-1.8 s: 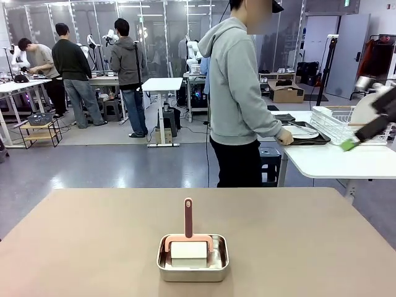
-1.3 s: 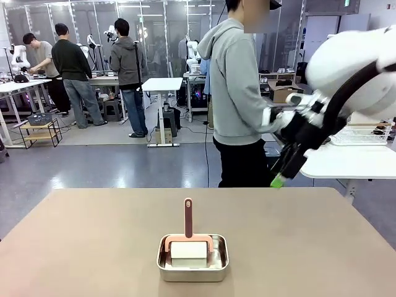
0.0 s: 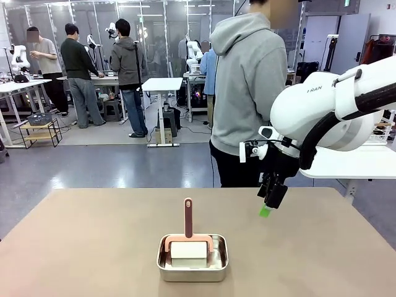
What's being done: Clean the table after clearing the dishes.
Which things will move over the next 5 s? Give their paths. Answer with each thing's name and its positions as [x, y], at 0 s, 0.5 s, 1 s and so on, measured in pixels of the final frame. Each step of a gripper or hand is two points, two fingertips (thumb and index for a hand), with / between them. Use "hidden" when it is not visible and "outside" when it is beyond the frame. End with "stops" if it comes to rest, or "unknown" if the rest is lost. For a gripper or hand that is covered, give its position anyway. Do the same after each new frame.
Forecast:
pink lint roller: [189, 237] [189, 237] [189, 237] [189, 237] [189, 237] [189, 237] [189, 237] [189, 237] [189, 235] [191, 223] [193, 212]
robot's right gripper: [261, 197]/[262, 215] [238, 194]/[241, 210] [214, 198]/[220, 207] [207, 196]/[211, 204] [198, 197]/[200, 205] [191, 204]/[192, 213] [190, 209]/[191, 217] [190, 214]/[190, 219] [189, 216]/[189, 218] [189, 216]/[189, 218] [190, 205]/[190, 207]

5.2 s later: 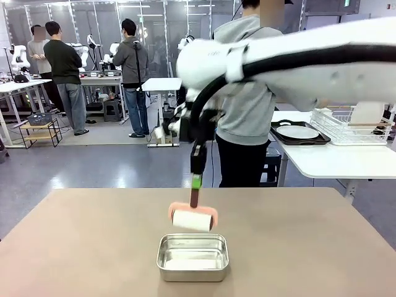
pink lint roller: [194, 207] [236, 199] [246, 202] [245, 199] [252, 197] [246, 210] [243, 222] [253, 226] [277, 226] [315, 226] [354, 225]
white plate: [297, 132] [297, 132] hidden hidden [296, 114] [297, 113] [299, 113] [302, 114] [308, 114] [330, 107] [353, 99]
dark gray dishcloth: hidden hidden hidden hidden [298, 109] [299, 108] [301, 109] [303, 113] [301, 115] [289, 112] [277, 109]
human hand on the left: [323, 106]/[327, 106] [311, 134]/[311, 139] outside outside [299, 104]/[303, 109] [298, 103]/[302, 108] [298, 104]/[301, 109] [298, 109]/[300, 113] [305, 109]/[306, 113] [330, 99]/[331, 105] [356, 89]/[355, 96]
robot's right gripper: [198, 185]/[196, 186] [249, 179]/[244, 179] [262, 185]/[257, 184] [260, 183]/[255, 181] [272, 187]/[268, 182] [261, 205]/[257, 201] [260, 212]/[257, 207] [264, 220]/[261, 215] [295, 220]/[291, 216] [337, 216]/[333, 213] [372, 210]/[365, 208]

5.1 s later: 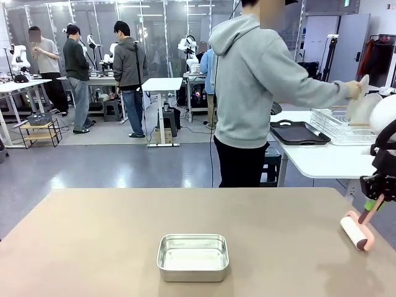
pink lint roller: [361, 225] [370, 217] [375, 210] [376, 211] [362, 203] [328, 185] [293, 167] [249, 183] [202, 207] [191, 213] [191, 221]
white plate: [358, 98] [361, 105] [361, 110] [359, 113] stops
dark gray dishcloth: [274, 108] [271, 110] [270, 110] [269, 110] hidden hidden [280, 116] hidden hidden hidden hidden
human hand on the left: [361, 87]/[360, 95] [370, 92]/[367, 100] [370, 97]/[372, 103] [347, 116]/[352, 119] [311, 137]/[313, 142] [292, 142]/[292, 147] [273, 147]/[270, 152] [235, 156]/[231, 161] [192, 166]/[186, 170] [146, 169]/[143, 174] [156, 177]/[153, 182]
human hand on the right: outside outside outside outside outside outside outside outside [237, 152]/[240, 157] [217, 165]/[219, 170] [215, 179]/[218, 184]
robot's right gripper: [375, 209]/[368, 208] [382, 198]/[375, 198] [387, 191]/[380, 191] [388, 191]/[380, 192] [388, 191]/[380, 191] [387, 190]/[379, 190] [324, 145]/[320, 149] [239, 166]/[237, 172] [195, 193]/[195, 199] [195, 192]/[194, 198] [194, 200]/[194, 206]

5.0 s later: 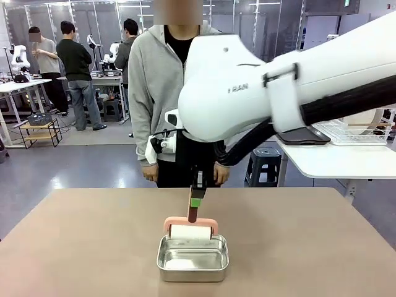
pink lint roller: [191, 221] [190, 232] [189, 235] stops
human hand on the left: [156, 177]/[153, 182] [165, 185]/[161, 190] [160, 187]/[156, 192] [152, 188]/[147, 193] [147, 188]/[142, 193] stops
human hand on the right: [215, 179]/[218, 184] [232, 186]/[236, 191] [229, 187]/[233, 193] [221, 187]/[225, 193] [216, 187]/[220, 193] stops
robot's right gripper: [194, 200]/[194, 206] [191, 212]/[191, 217] [191, 214]/[191, 218] [189, 218]/[189, 222] [189, 218]/[189, 222] [190, 208]/[190, 225] [190, 205]/[190, 222] [191, 199]/[191, 217] [190, 200]/[190, 218] [190, 200]/[190, 218] [193, 180]/[189, 195]

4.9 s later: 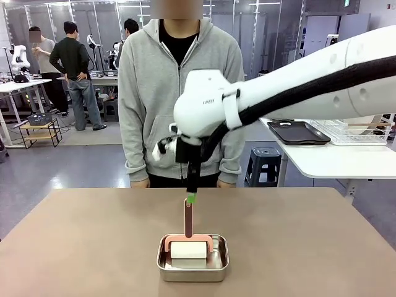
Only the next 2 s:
robot's right gripper: [193, 188]/[190, 204] [203, 162]/[193, 168] [255, 173]/[250, 156] [323, 202]/[322, 178] outside

